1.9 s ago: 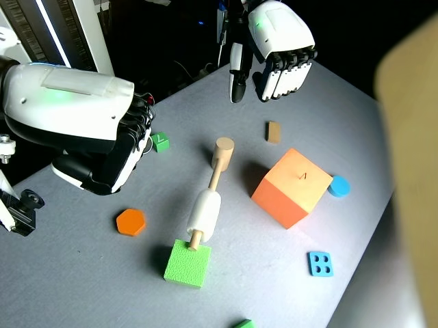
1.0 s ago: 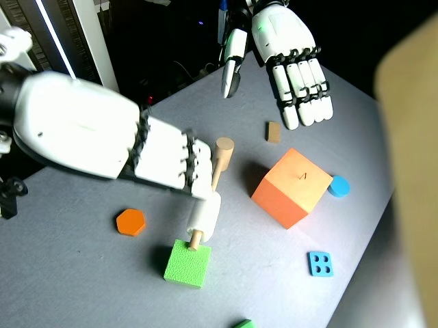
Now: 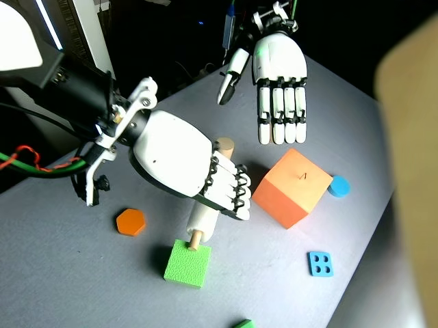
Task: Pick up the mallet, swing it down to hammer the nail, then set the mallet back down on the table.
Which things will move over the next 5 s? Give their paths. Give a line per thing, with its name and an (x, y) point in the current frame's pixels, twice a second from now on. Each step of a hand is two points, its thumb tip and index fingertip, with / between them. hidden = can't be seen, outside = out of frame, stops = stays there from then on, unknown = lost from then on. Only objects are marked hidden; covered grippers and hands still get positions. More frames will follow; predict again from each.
wooden mallet with white grip: (209, 196) (209, 196) (209, 196) (209, 196) (209, 196) (209, 196) (203, 194) (197, 191) (192, 189) (191, 187) (226, 187)
left robot hand: (177, 191)/(248, 180) (183, 202)/(250, 198) (189, 206)/(257, 203) (192, 210)/(259, 204) (192, 213)/(256, 207) (193, 213)/(243, 207) (191, 209)/(228, 202) (188, 204)/(214, 195) (185, 202)/(207, 192) (184, 205)/(209, 194) (220, 203)/(246, 193)
right robot hand: (220, 103)/(265, 143) (229, 113)/(272, 151) (237, 120)/(282, 155) (241, 123)/(286, 159) (239, 125)/(286, 161) stops

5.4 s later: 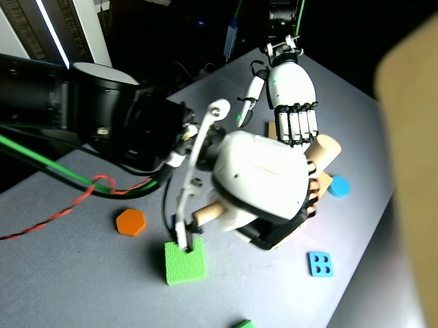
wooden mallet with white grip: (262, 187) (264, 190) (244, 195) (192, 187) (183, 177) (191, 179) (200, 184) (198, 184) (192, 177) (191, 171) (191, 169)
left robot hand: (257, 202)/(282, 192) (258, 203)/(284, 194) (237, 207)/(262, 199) (188, 194)/(209, 190) (181, 180)/(199, 180) (190, 178)/(214, 177) (199, 180)/(232, 176) (200, 176)/(247, 179) (201, 165)/(256, 174) (199, 156)/(256, 170) (189, 144)/(249, 164)
right robot hand: (239, 126)/(286, 161) (239, 126)/(287, 161) (240, 127)/(287, 162) (240, 127)/(287, 162) (240, 128)/(287, 164) (237, 119)/(285, 156) (233, 106)/(283, 146) (228, 102)/(276, 142) stops

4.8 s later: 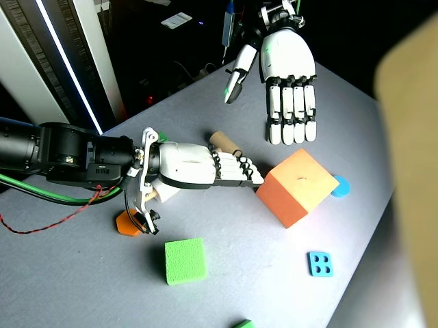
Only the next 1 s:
left robot hand: (196, 152)/(255, 169) (178, 131)/(240, 157) (148, 130)/(194, 171)
right robot hand: (227, 102)/(275, 143) (228, 102)/(279, 143) (230, 104)/(277, 133)

